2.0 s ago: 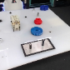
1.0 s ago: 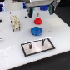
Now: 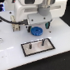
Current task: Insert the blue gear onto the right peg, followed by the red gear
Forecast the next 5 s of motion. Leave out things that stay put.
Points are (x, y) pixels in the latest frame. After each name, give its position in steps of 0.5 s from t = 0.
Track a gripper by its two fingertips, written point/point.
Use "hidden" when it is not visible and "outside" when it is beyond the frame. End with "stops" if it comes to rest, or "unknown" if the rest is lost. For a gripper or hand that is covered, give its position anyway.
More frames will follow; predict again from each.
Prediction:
blue gear: (37, 31) (37, 31) (37, 31) (39, 31) (41, 28) (45, 28) (46, 32) (46, 37) (45, 41) (45, 39) (45, 40)
robot gripper: (29, 32)/(47, 29) (29, 34)/(47, 31) (31, 35)/(45, 32) (32, 34)/(45, 31) (34, 32)/(48, 29) (37, 32)/(53, 29) (38, 36)/(53, 33) (38, 41)/(53, 37) (38, 44)/(53, 41) (37, 43)/(54, 39) (37, 44)/(53, 41)

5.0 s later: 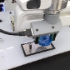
blue gear: (45, 40) (45, 42) (44, 43) (43, 44) (43, 44) stops
robot gripper: (37, 44)/(53, 41) (37, 45)/(52, 42) (36, 47)/(52, 43) (36, 47)/(52, 44) (35, 47)/(55, 43) (36, 40)/(57, 36) (36, 31)/(56, 27) (35, 24)/(53, 21) (32, 20)/(49, 18) (32, 21)/(47, 18) (31, 24)/(47, 21)

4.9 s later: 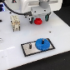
red gear: (38, 21) (38, 21) (39, 20) (41, 20) (43, 17) (46, 16) (50, 19) (52, 24) (52, 32) (50, 38) (49, 40)
robot gripper: (31, 24)/(47, 21) (31, 25)/(47, 22) (34, 24)/(46, 22) (36, 22)/(46, 21) (38, 20)/(47, 19) (40, 19)/(51, 18) (44, 22)/(55, 21) (46, 29)/(59, 26) (46, 37)/(59, 34) (44, 42)/(56, 40) (43, 44)/(55, 41)

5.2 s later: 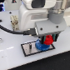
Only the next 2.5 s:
red gear: (49, 40) (48, 38) (47, 37) (45, 38) (44, 41) (44, 43)
robot gripper: (42, 44)/(55, 42) (42, 42)/(54, 39) (40, 41)/(53, 39) (39, 42)/(52, 40) (38, 44)/(51, 42) (38, 46)/(50, 44)

